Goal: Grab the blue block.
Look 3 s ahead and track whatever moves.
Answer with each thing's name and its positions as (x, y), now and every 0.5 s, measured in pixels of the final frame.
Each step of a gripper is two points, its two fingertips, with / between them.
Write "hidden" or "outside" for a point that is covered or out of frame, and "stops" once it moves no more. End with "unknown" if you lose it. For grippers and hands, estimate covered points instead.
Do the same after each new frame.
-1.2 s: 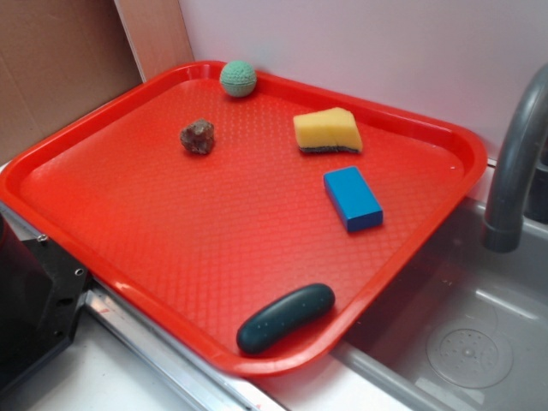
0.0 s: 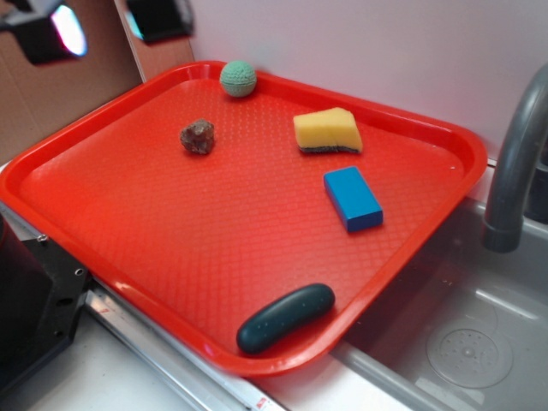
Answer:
blue block: (353, 199) (353, 199) (353, 199) (366, 197) (376, 196) (300, 131) (255, 92)
black robot gripper: (67, 58)/(152, 40) (195, 119)/(281, 99) (289, 169)/(370, 153) (333, 203)/(405, 194) (348, 209)/(409, 201) (271, 137)/(331, 139) (224, 93)/(284, 101)

